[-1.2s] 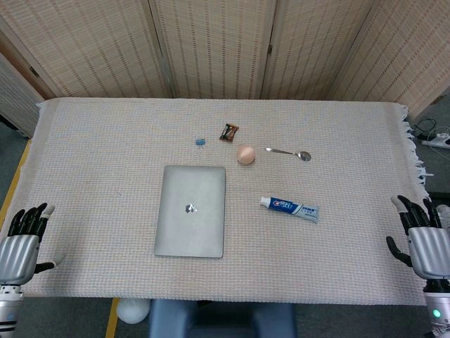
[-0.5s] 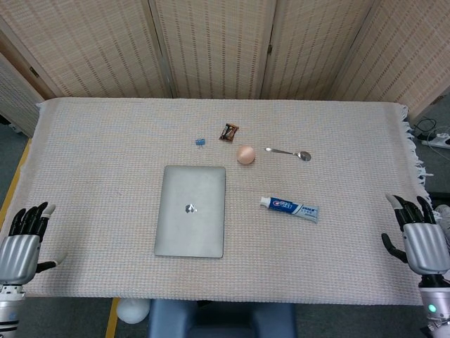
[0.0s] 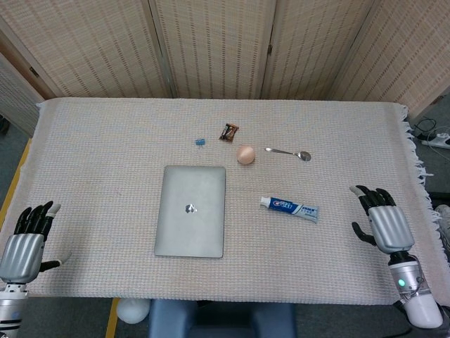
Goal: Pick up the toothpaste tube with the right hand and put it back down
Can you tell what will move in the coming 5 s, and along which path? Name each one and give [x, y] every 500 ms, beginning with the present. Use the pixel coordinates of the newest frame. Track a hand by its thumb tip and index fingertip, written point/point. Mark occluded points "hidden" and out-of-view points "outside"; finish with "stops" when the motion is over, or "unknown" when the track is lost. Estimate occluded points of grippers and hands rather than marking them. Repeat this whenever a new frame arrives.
blue and white toothpaste tube: [290, 208] [290, 208] [291, 207] [291, 205] [291, 204] [291, 204] [286, 205] [266, 206] [231, 205] [206, 205] [201, 207]
left robot hand: [71, 253]/[60, 204] [69, 254]/[58, 205] [68, 255]/[56, 207] [69, 255]/[58, 207] [68, 256]/[57, 207] [69, 257]/[57, 208] [76, 253]/[65, 204] [103, 238]/[93, 188] [142, 224]/[133, 172] [169, 221]/[160, 168] [175, 217]/[165, 167]
right robot hand: [354, 223]/[350, 187] [315, 216]/[308, 182] [302, 217]/[295, 181] [298, 214]/[290, 182] [290, 214]/[283, 190] [286, 212]/[281, 196] [282, 211]/[278, 197] [262, 212]/[256, 198] [230, 212]/[222, 197] [205, 212]/[198, 197] [200, 214]/[193, 198]

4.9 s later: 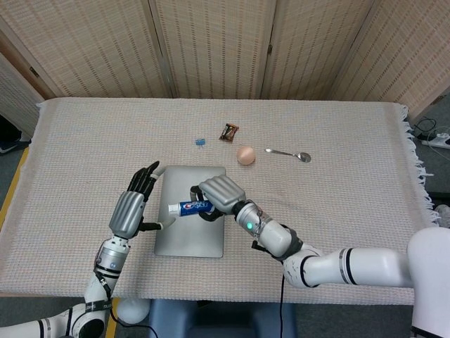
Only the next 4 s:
blue and white toothpaste tube: [201, 206] [201, 209] [200, 209] [199, 208] [198, 210] [222, 205] [260, 197] [274, 193] [274, 192]
left robot hand: [175, 218]/[166, 168] [172, 213]/[160, 165] [168, 212]/[155, 163] [159, 203]/[155, 164] [164, 202]/[160, 164] [153, 202]/[148, 164] [130, 203]/[124, 166] [114, 207]/[107, 170] [79, 214]/[72, 177]
right robot hand: [200, 213]/[193, 198] [199, 215]/[192, 199] [198, 215]/[191, 199] [198, 214]/[191, 199] [196, 217]/[189, 201] [219, 212]/[213, 196] [260, 204]/[251, 186] [283, 201]/[267, 176] [318, 199]/[307, 159]

